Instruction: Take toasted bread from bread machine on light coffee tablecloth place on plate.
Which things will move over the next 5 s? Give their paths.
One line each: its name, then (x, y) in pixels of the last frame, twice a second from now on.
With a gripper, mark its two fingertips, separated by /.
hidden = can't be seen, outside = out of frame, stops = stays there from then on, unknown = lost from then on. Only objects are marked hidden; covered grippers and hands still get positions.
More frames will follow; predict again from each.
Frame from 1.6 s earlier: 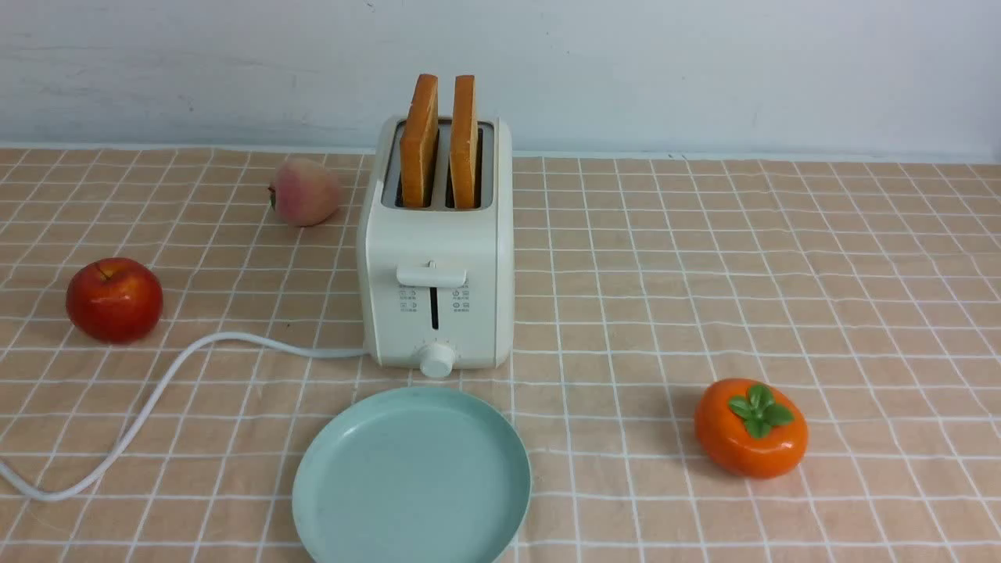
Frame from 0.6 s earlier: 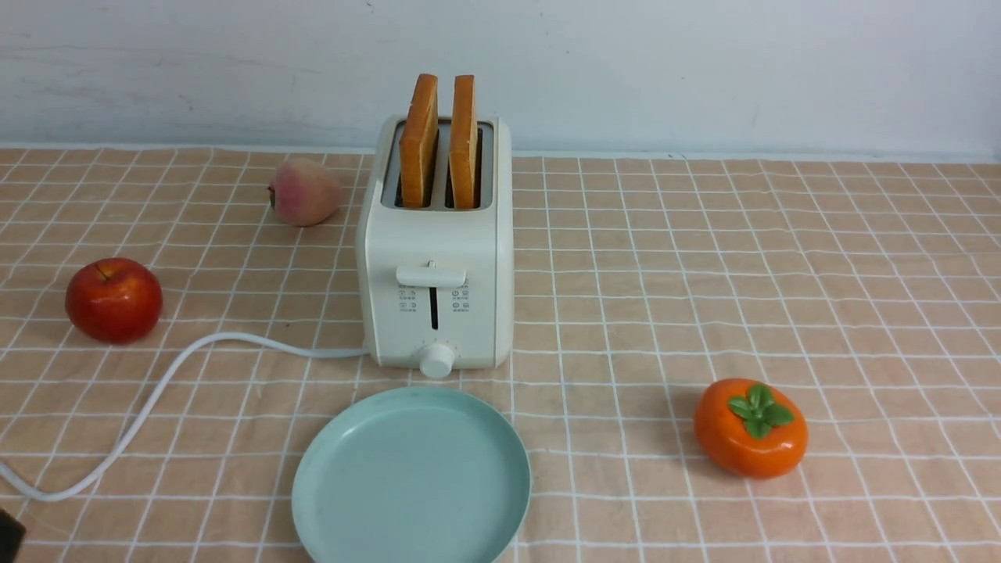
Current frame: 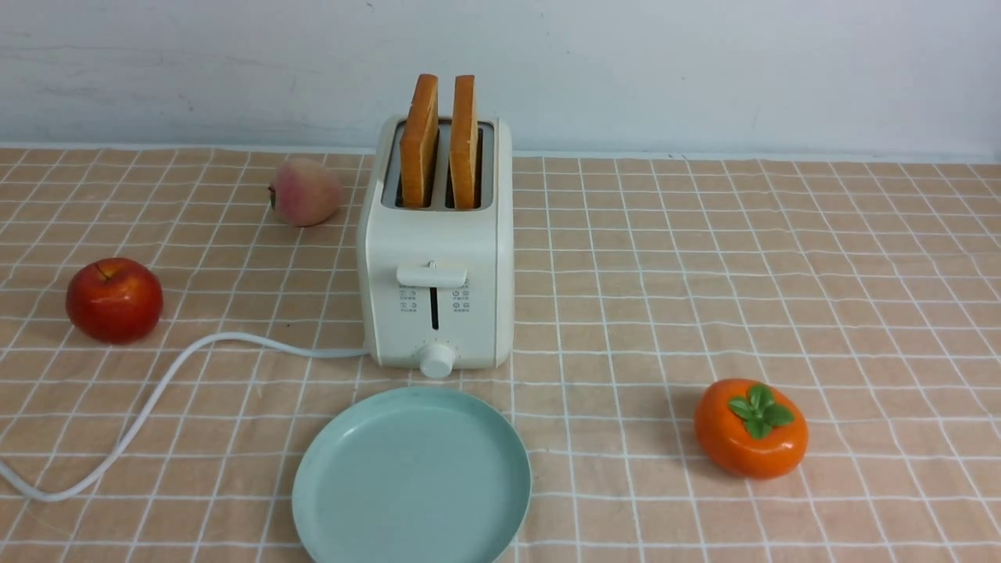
toasted bread slice: (419, 142) (419, 142) (419, 142) (419, 142) (419, 142) (407, 99) (401, 158) (422, 377) (451, 422) (446, 450) (429, 471)
light blue plate: (411, 480) (411, 480) (411, 480) (411, 480) (411, 480) (411, 480) (411, 480) (411, 480) (424, 474) (432, 470) (432, 468)
robot's left gripper: outside outside (81, 477)/(81, 477) (285, 216)/(285, 216) (398, 113)/(447, 112) (407, 143)/(416, 143) outside (382, 349)/(393, 348) (414, 423)/(423, 420) (370, 473)/(408, 469) (210, 426)/(210, 426)
robot's right gripper: outside outside outside (954, 435)/(954, 435) (953, 432)/(953, 432) (952, 427)/(953, 427) (944, 412)/(946, 412) (938, 405)/(941, 405) (935, 398)/(939, 398) (927, 392)/(932, 393) (799, 198)/(803, 199)

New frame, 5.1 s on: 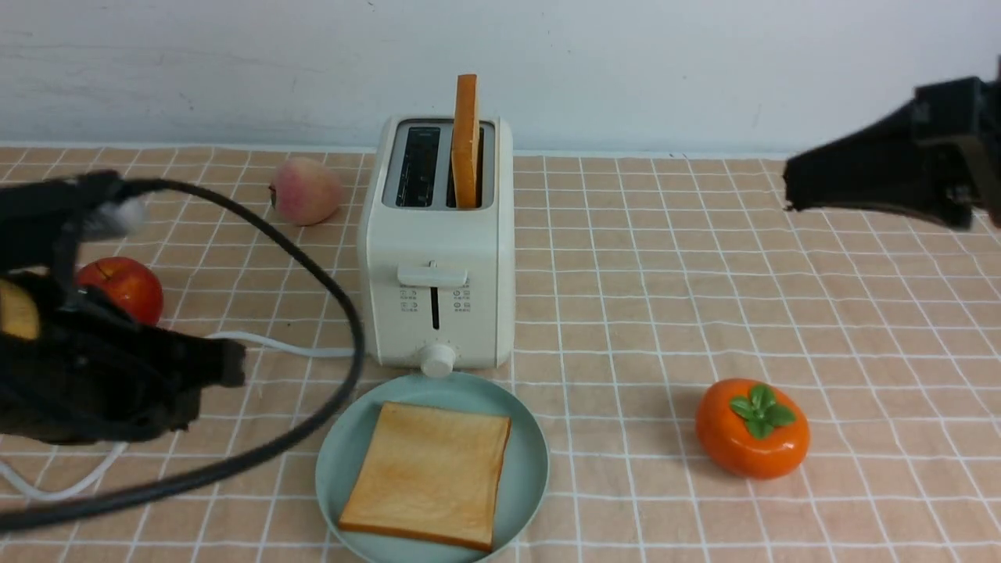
toasted bread slice: (465, 142) (468, 142) (472, 141) (535, 108) (638, 55) (477, 374) (425, 460) (441, 464) (452, 474) stops
robot's left gripper: (192, 405)/(192, 405) outside outside outside outside outside outside outside outside outside (48, 297)/(48, 297)
robot's right gripper: (777, 181)/(781, 183) (497, 138)/(526, 140) (434, 125)/(489, 128) (516, 0)/(530, 0) outside (463, 415)/(473, 414) (455, 395)/(464, 397) (488, 440)/(519, 440) (617, 248)/(641, 245) outside outside

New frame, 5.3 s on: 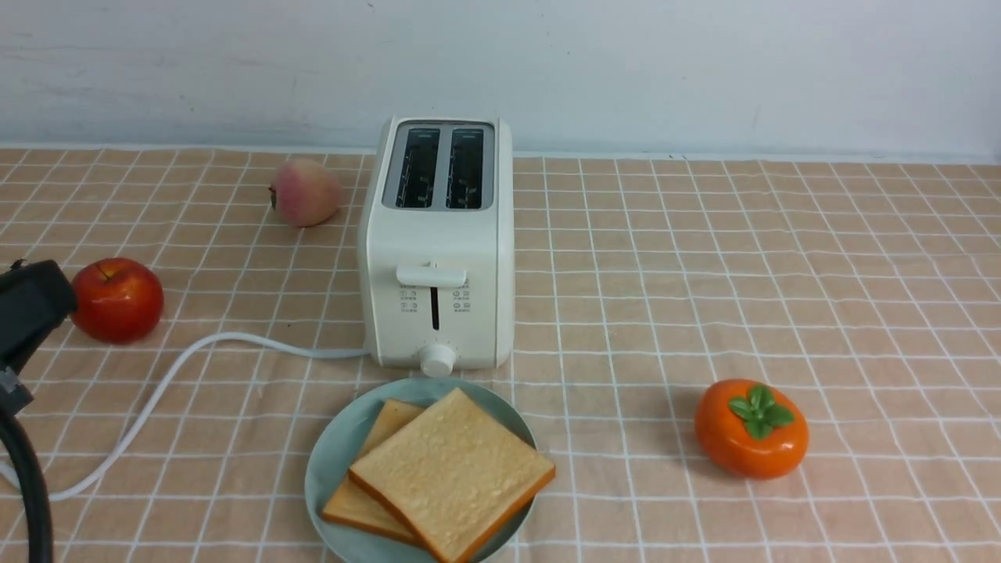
robot's left gripper: (49, 283)/(49, 283) (49, 283)/(49, 283) (50, 301)/(50, 301) outside outside stops

